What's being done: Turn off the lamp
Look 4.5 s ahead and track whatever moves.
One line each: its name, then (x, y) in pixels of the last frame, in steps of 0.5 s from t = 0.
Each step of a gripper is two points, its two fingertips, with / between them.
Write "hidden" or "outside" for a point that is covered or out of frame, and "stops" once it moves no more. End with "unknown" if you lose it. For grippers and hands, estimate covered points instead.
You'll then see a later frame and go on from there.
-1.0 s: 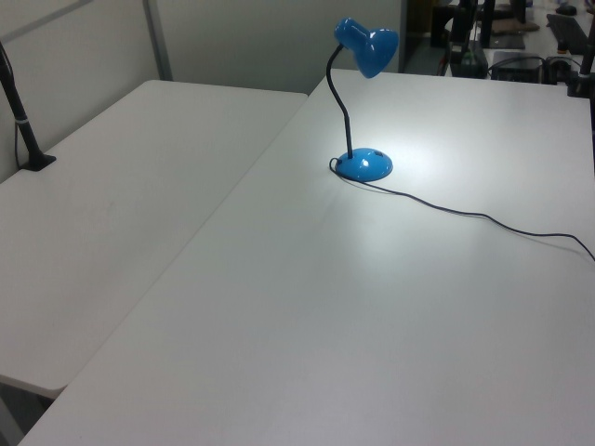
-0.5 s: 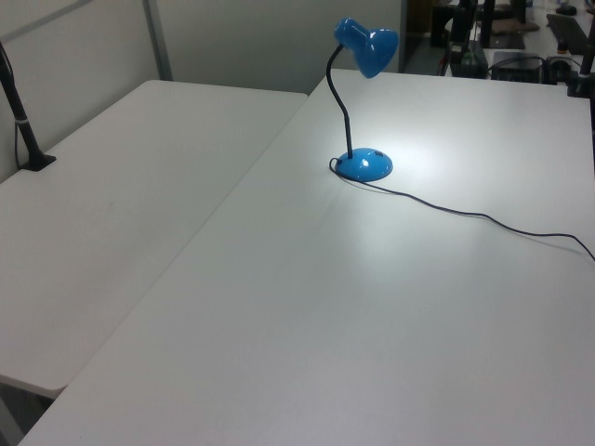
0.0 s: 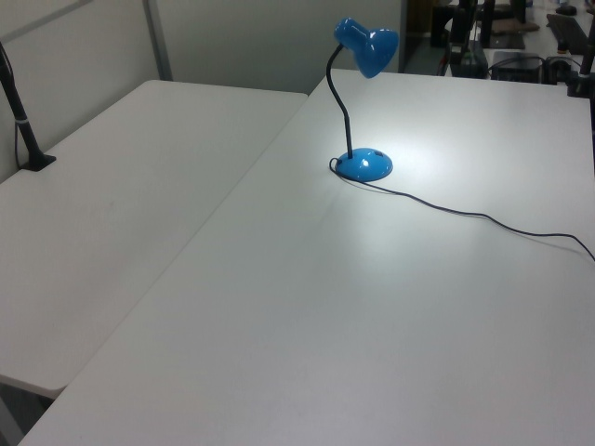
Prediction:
gripper: (462, 50)/(455, 64) (465, 46)/(470, 61) (444, 81)/(447, 98) (407, 114)/(407, 114) (383, 142)/(383, 143) (380, 152)/(379, 152) (386, 155)/(386, 156) (437, 142)/(437, 144) (467, 82)/(467, 95) (465, 52)/(455, 68)

